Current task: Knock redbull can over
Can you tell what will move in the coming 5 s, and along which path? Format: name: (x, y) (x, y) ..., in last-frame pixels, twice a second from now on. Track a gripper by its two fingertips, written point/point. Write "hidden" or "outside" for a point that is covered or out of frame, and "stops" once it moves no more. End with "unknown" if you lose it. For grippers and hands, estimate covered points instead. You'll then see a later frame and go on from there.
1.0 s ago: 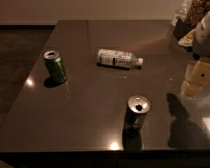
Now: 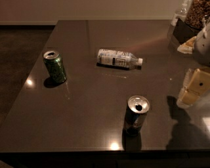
blue and silver Red Bull can: (136, 116) (136, 116) (136, 116) (136, 116) (136, 116) (134, 113) (134, 107) (136, 100) (141, 90) (144, 90) (144, 90)
robot gripper with tan fingers: (180, 105)/(178, 50) (175, 121)/(169, 63) (162, 132)/(156, 71) (147, 137)/(143, 75) (136, 138)/(134, 76) (126, 126)/(126, 86) (123, 113)/(124, 89) (125, 102)/(126, 84) (129, 91)/(129, 75) (130, 91)/(129, 76) (130, 94)/(130, 78)

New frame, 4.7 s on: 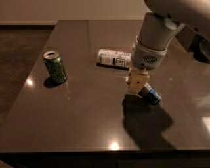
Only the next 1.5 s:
blue and silver Red Bull can: (144, 90) (145, 90) (145, 90) (136, 86)
robot gripper with tan fingers: (130, 92)/(129, 76) (130, 94)/(130, 78) (131, 95)/(130, 80) (130, 102)/(131, 74)

